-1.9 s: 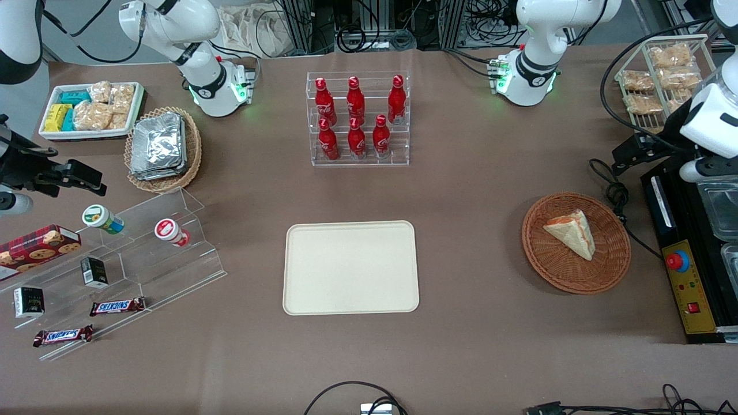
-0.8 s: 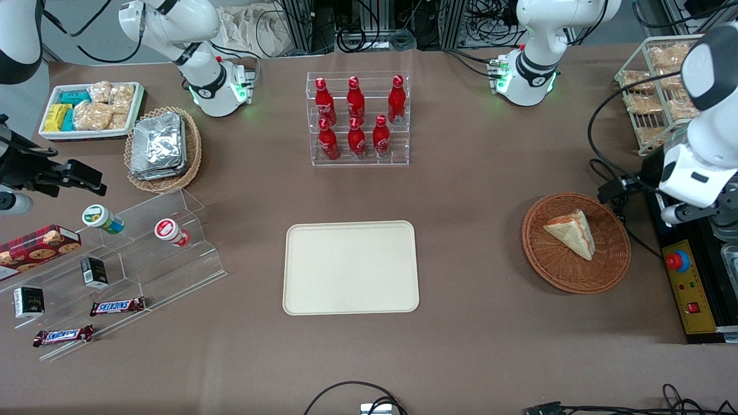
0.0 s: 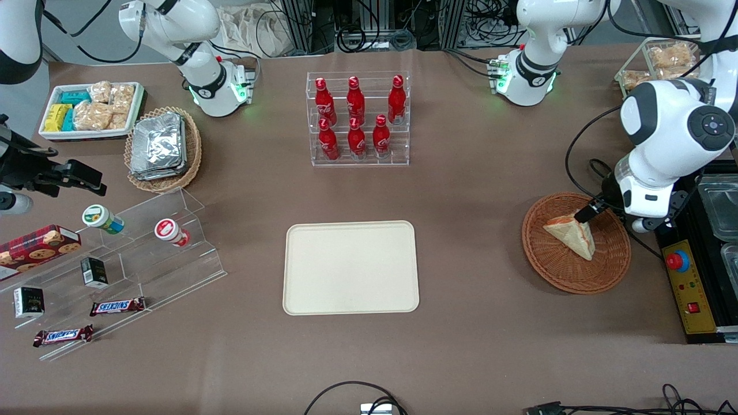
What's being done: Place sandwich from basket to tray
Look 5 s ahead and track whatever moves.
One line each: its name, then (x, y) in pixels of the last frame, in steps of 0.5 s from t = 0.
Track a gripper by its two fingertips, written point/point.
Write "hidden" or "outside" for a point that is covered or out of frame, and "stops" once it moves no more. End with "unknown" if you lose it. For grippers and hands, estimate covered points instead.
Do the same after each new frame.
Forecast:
triangular sandwich: (573, 233) (573, 233) (573, 233) (573, 233) (574, 234) (576, 236) (578, 239) (572, 241) (559, 242) (547, 241) (522, 243)
gripper: (578, 219)/(603, 199) (576, 224)/(596, 204) (573, 232)/(592, 213) (566, 237)/(584, 218) (568, 238)/(585, 220) (572, 234)/(578, 227) (575, 234)/(580, 232) (576, 234)/(582, 233) (560, 232)/(567, 233) (551, 229)/(558, 230) (525, 229)/(532, 230)

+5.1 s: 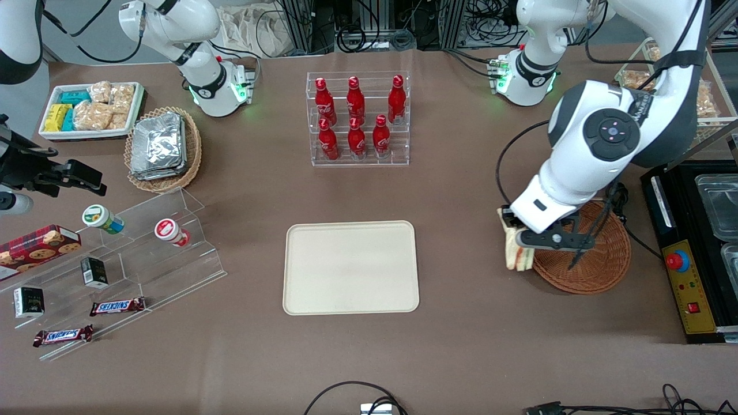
triangular sandwich: (517, 243) (471, 253) (445, 256) (419, 258) (396, 260) stops
gripper: (518, 230)/(526, 231) (471, 240)/(478, 240) (424, 248)/(431, 248) (400, 251)/(406, 251) (393, 254)/(399, 254) (388, 253)/(396, 254) (378, 255)/(403, 255) (374, 260)/(406, 258) (404, 268)/(440, 259) (477, 275)/(519, 261) (536, 268)/(582, 257)

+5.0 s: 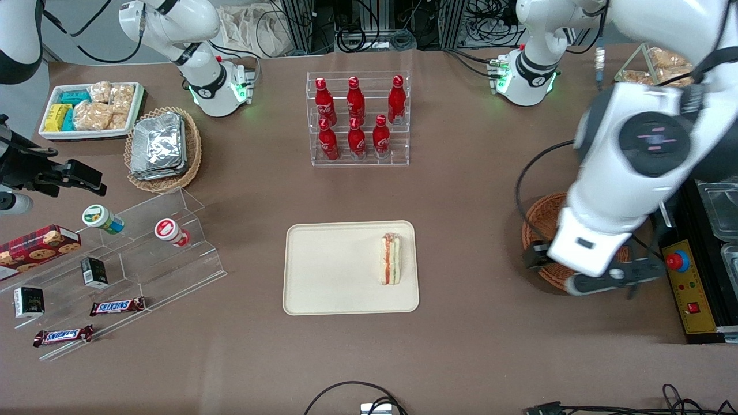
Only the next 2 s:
gripper: (537, 268)/(583, 257) (592, 252)/(641, 243) (610, 237)/(659, 232) (632, 192)/(684, 190) (630, 173)/(681, 171)

